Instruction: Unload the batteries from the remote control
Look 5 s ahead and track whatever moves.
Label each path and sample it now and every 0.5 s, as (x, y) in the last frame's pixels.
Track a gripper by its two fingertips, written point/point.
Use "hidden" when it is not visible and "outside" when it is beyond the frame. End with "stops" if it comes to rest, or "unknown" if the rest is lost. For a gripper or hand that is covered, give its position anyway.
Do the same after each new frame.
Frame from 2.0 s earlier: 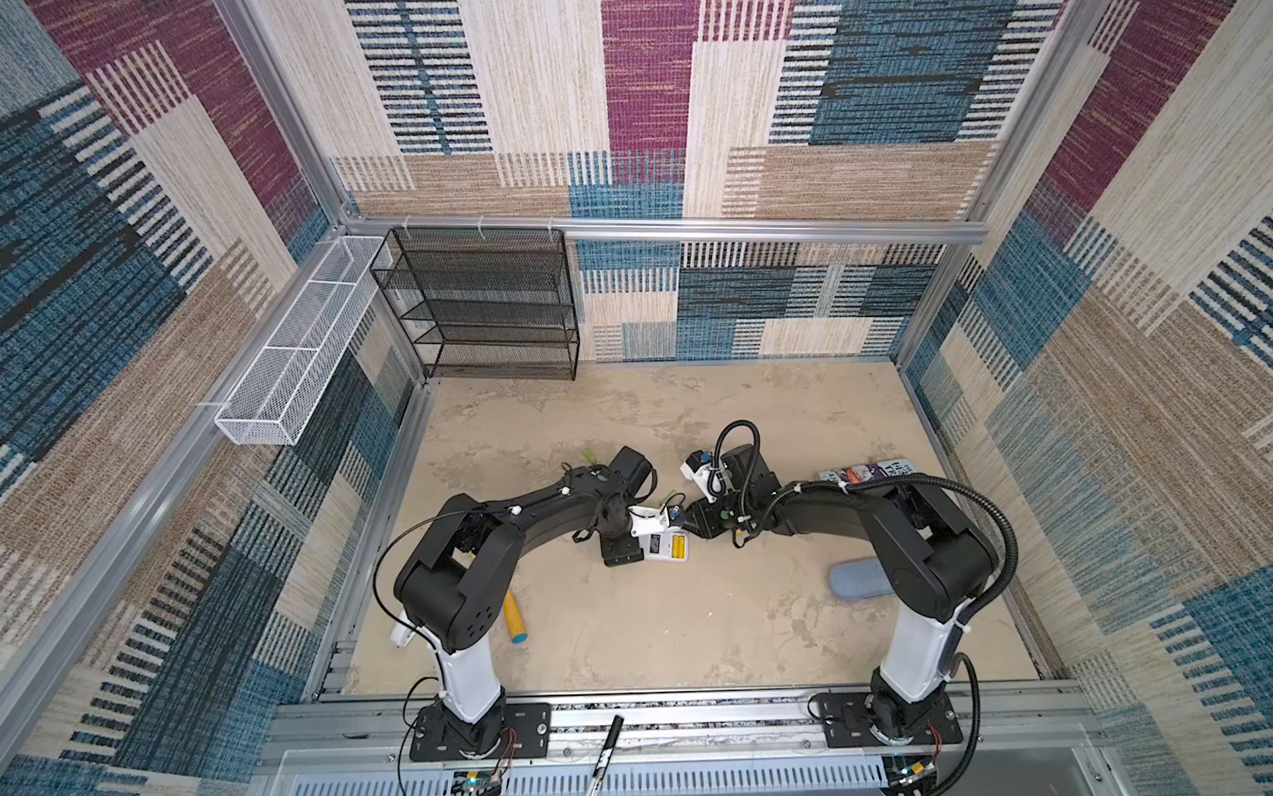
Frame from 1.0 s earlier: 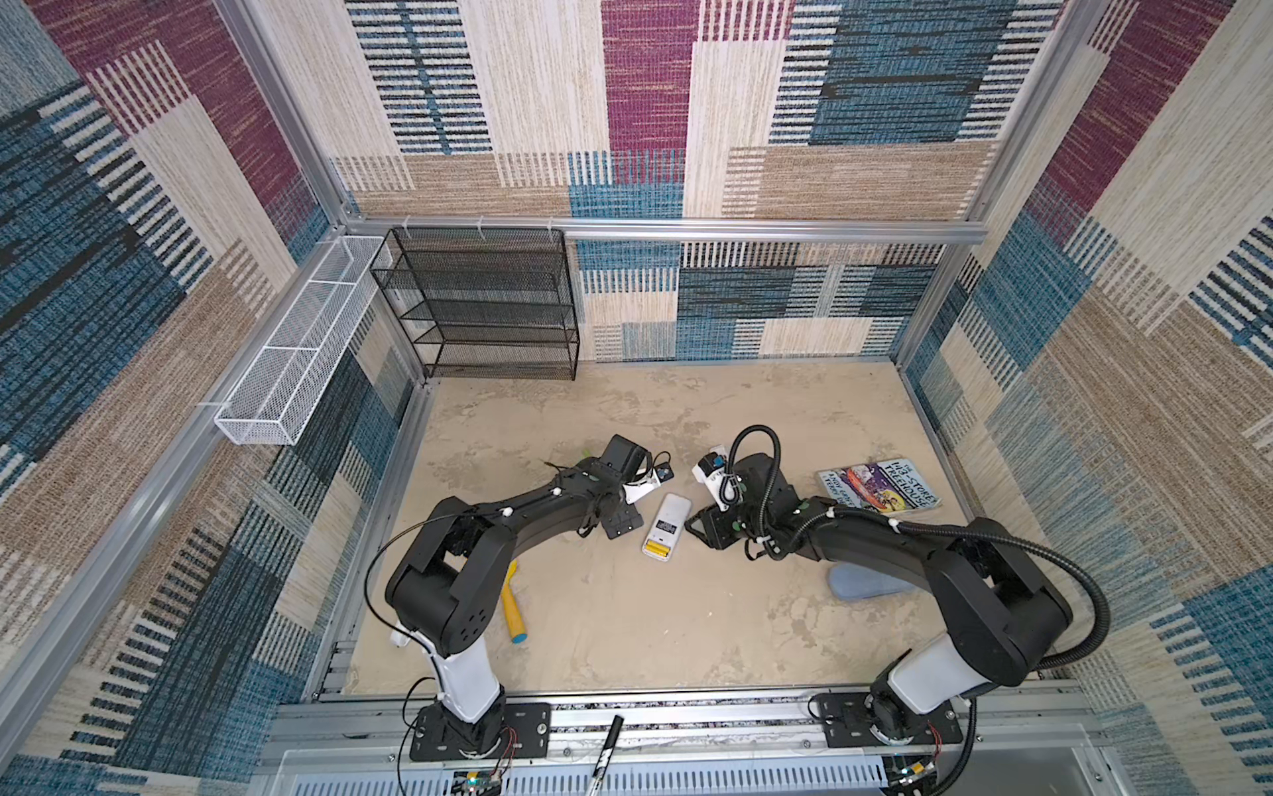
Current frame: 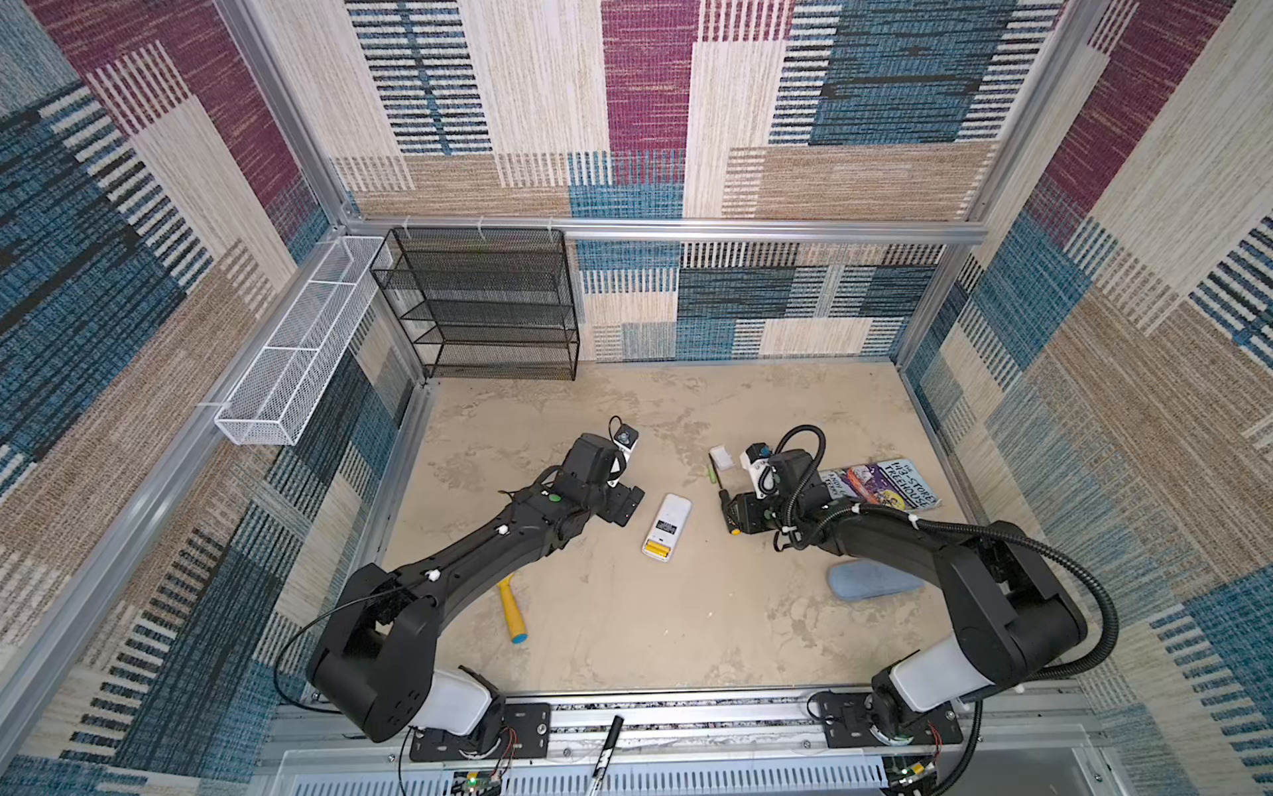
black and yellow screwdriver: (726, 499) (726, 499) (722, 496) (724, 496) (714, 476) (702, 491) (694, 501) (692, 505) (690, 505) (692, 498) (693, 491)
robot's left gripper: (589, 462)/(632, 490) (587, 465)/(631, 491) (587, 464)/(631, 490) (586, 466)/(631, 492) (595, 470)/(632, 504) (626, 455)/(644, 504) (658, 457)/(663, 490) (661, 473)/(661, 480) (653, 483)/(653, 486) (650, 472)/(651, 475) (649, 468)/(650, 471)
robot's right gripper: (726, 508)/(742, 505) (723, 512)/(740, 510) (721, 512)/(735, 510) (726, 508)/(736, 508) (719, 498)/(729, 494) (714, 513)/(723, 506) (705, 522)/(712, 513) (701, 523)/(708, 514) (696, 521)/(704, 509) (704, 496)/(716, 476) (706, 498)/(716, 477)

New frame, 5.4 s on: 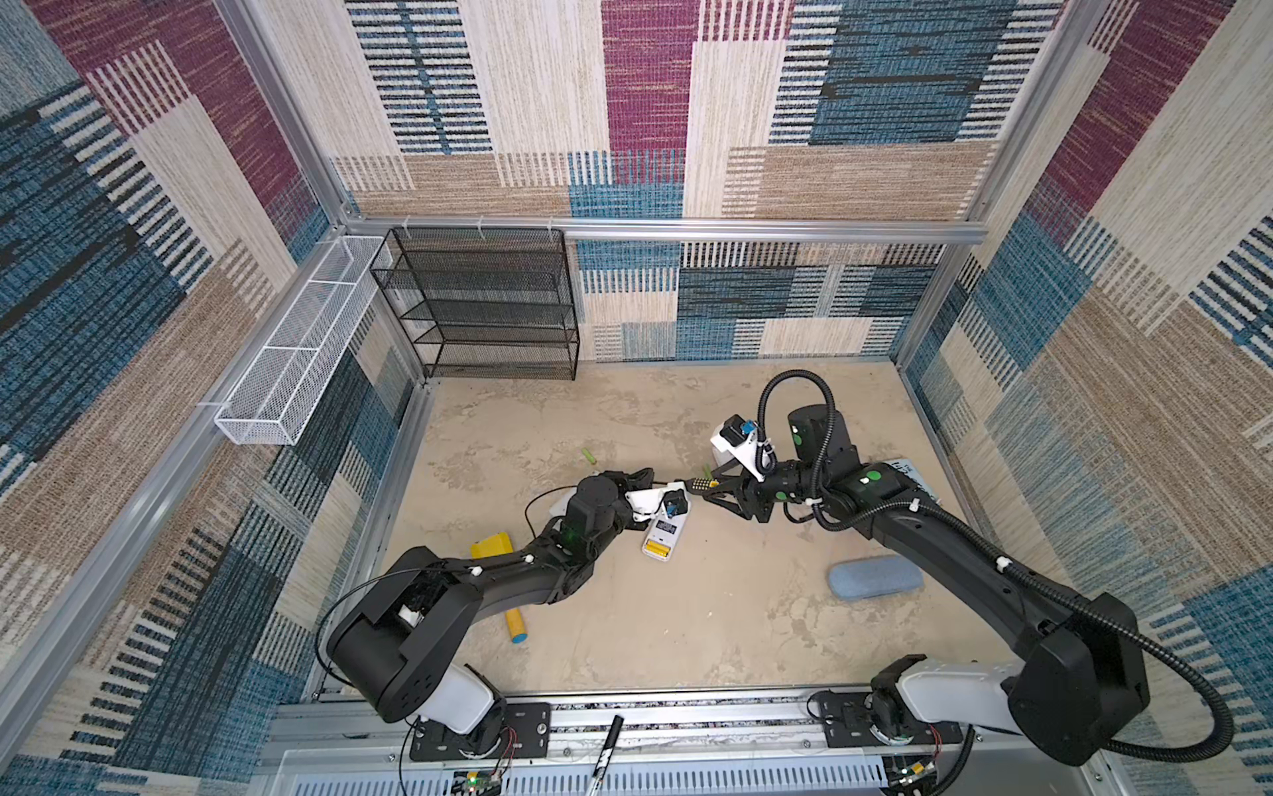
white remote control with yellow batteries: (666, 525) (666, 525) (666, 525) (666, 525) (666, 525) (666, 525) (665, 526) (657, 527) (636, 523) stops
black and yellow screwdriver: (694, 486) (694, 486) (697, 495) (699, 509) (703, 520) (705, 524) (704, 523) (700, 523) (687, 522) (674, 537) (668, 543)
robot's left gripper: (650, 469)/(651, 471) (650, 470)/(651, 473) (625, 445)/(645, 483) (615, 449)/(647, 490) (638, 466)/(674, 498) (653, 487)/(690, 514) (660, 505)/(693, 526) (659, 508)/(681, 523) (633, 506)/(655, 519) (622, 508)/(645, 520) (622, 508)/(644, 521)
robot's right gripper: (704, 494)/(712, 476) (704, 489)/(707, 483) (716, 501)/(721, 492) (719, 514)/(725, 504) (717, 528)/(723, 518) (718, 534)/(724, 523) (717, 534)/(723, 523) (714, 532)/(720, 522) (704, 531)/(709, 520) (679, 544)/(683, 533) (675, 547)/(679, 534)

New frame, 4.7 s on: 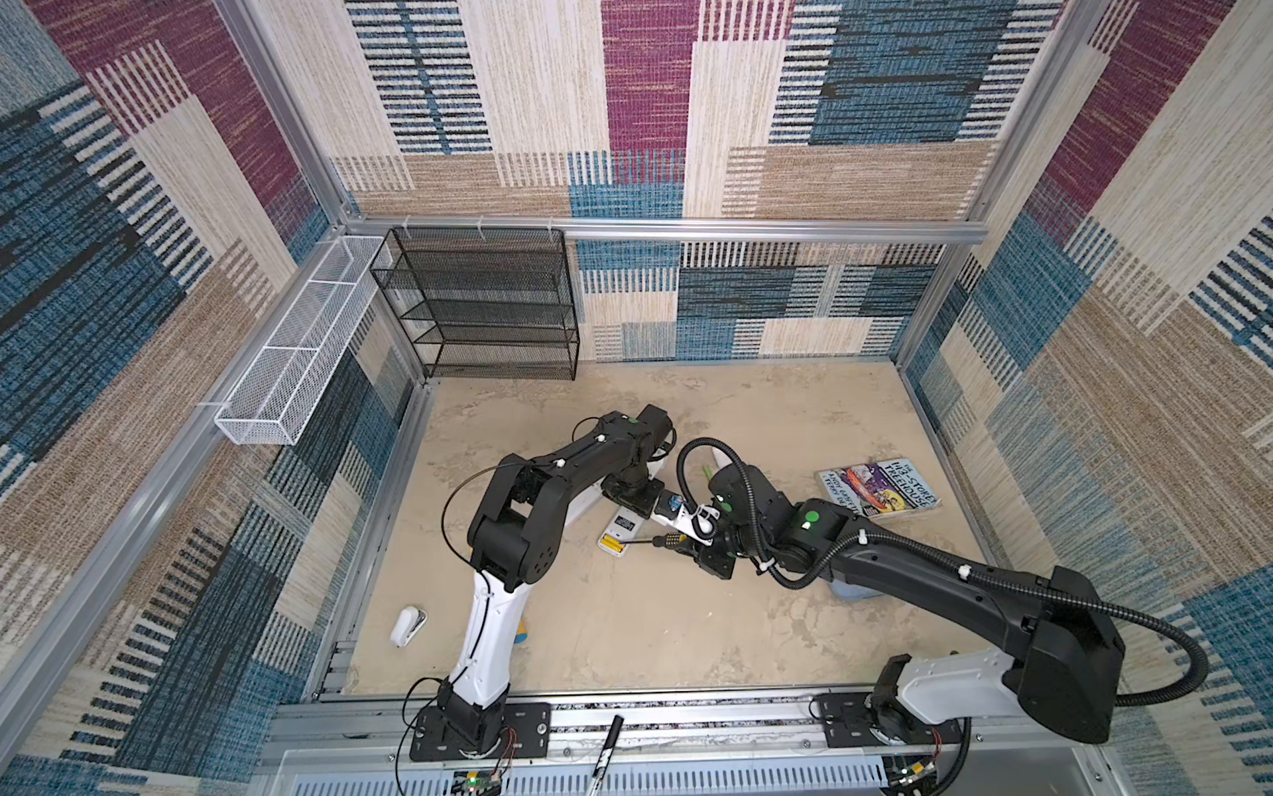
black and yellow screwdriver: (668, 543) (668, 543) (668, 541) (668, 541) (668, 540) (666, 544) (665, 557) (666, 564) stops
robot's right gripper: (677, 547)/(680, 535) (675, 546)/(678, 534) (673, 545)/(677, 533) (672, 544)/(676, 532) (670, 544)/(674, 532) (669, 552)/(673, 540) (677, 570)/(682, 558) (678, 578)/(685, 567) (681, 583)/(688, 574) stops

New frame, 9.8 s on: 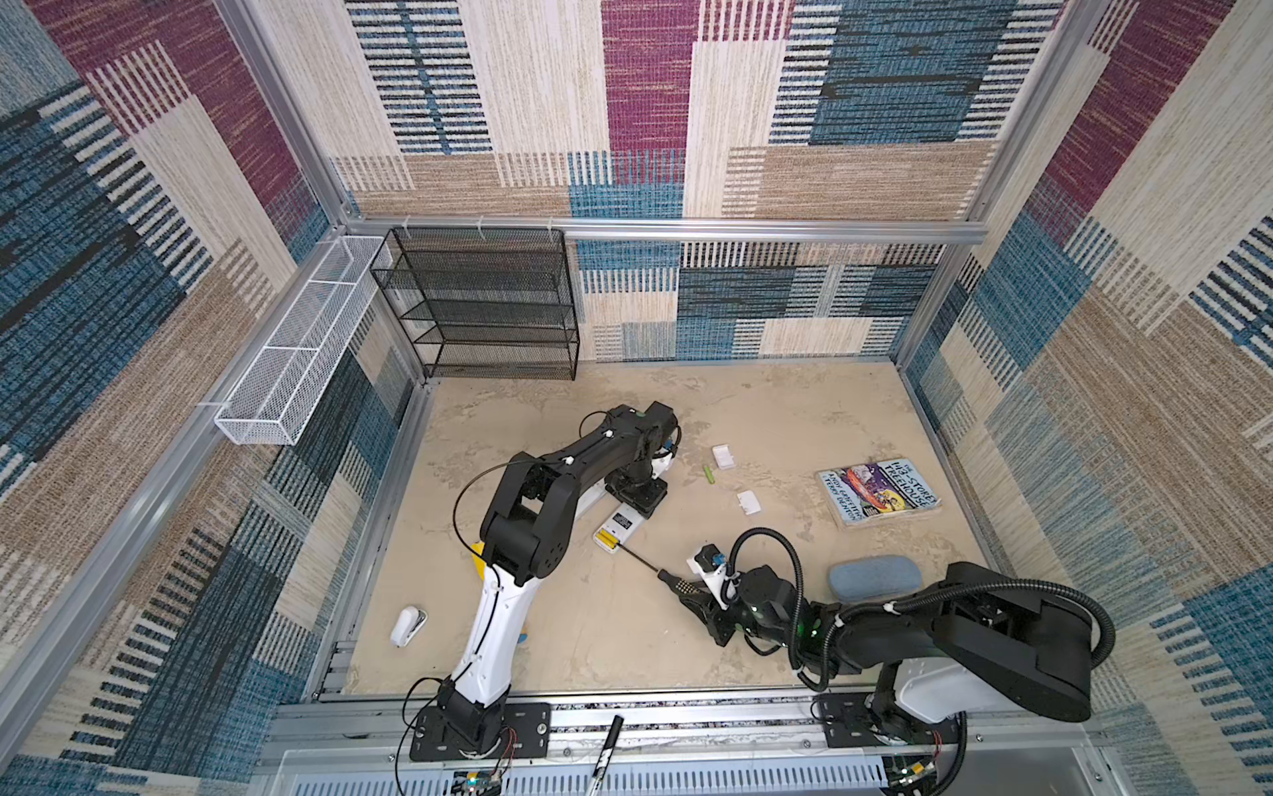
robot's left gripper: (626, 510)/(648, 524) (626, 510)/(648, 524) (626, 510)/(648, 524) (626, 509)/(647, 524) (625, 509)/(647, 523) (620, 509)/(648, 523) (612, 505)/(653, 525) (611, 504)/(652, 523) (611, 502)/(651, 521) (609, 499)/(651, 519) (609, 474)/(651, 494)
robot's right gripper: (682, 596)/(689, 588) (682, 594)/(689, 585) (678, 582)/(685, 573) (667, 580)/(674, 571) (671, 589)/(677, 581) (676, 588)/(683, 580) (691, 584)/(699, 576) (692, 581)/(700, 573) (692, 583)/(700, 575) (665, 573)/(673, 566) (662, 573)/(671, 566)

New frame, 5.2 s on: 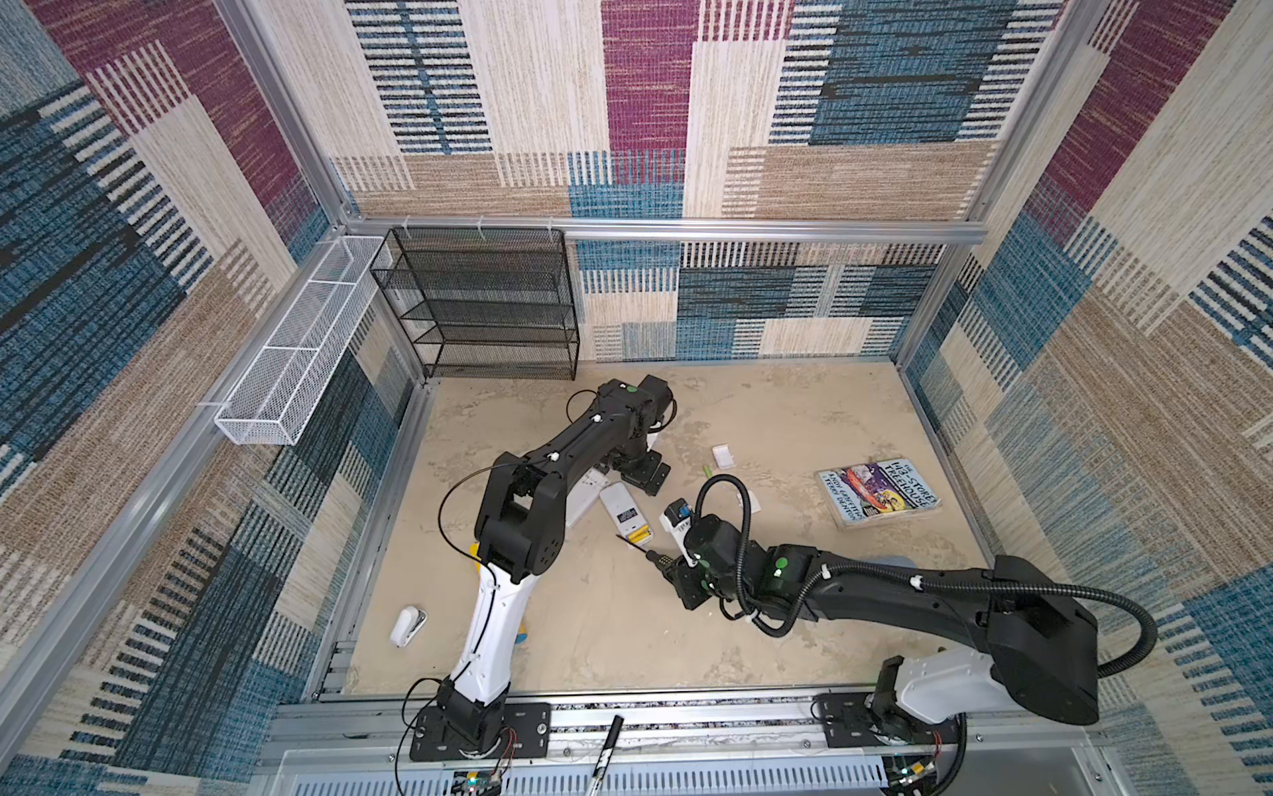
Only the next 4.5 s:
black and yellow screwdriver: (658, 559) (681, 558) (692, 559) (695, 545) (695, 540) (692, 540) (690, 537) (689, 533) (696, 534) (704, 537)
robot's left gripper: (609, 472)/(651, 492) (600, 490)/(641, 512) (604, 504)/(641, 531) (601, 517)/(629, 550) (608, 520)/(626, 548) (611, 523)/(625, 546) (608, 513)/(622, 537) (611, 510)/(626, 534) (622, 515)/(636, 538) (622, 516)/(636, 539)
robot's right gripper: (666, 571)/(675, 565) (689, 571)/(699, 565) (701, 576)/(711, 570) (707, 556)/(717, 551) (701, 557)/(711, 552) (700, 556)/(709, 551) (700, 552)/(709, 547) (695, 549)/(704, 545) (707, 550)/(717, 545) (713, 554)/(723, 548)

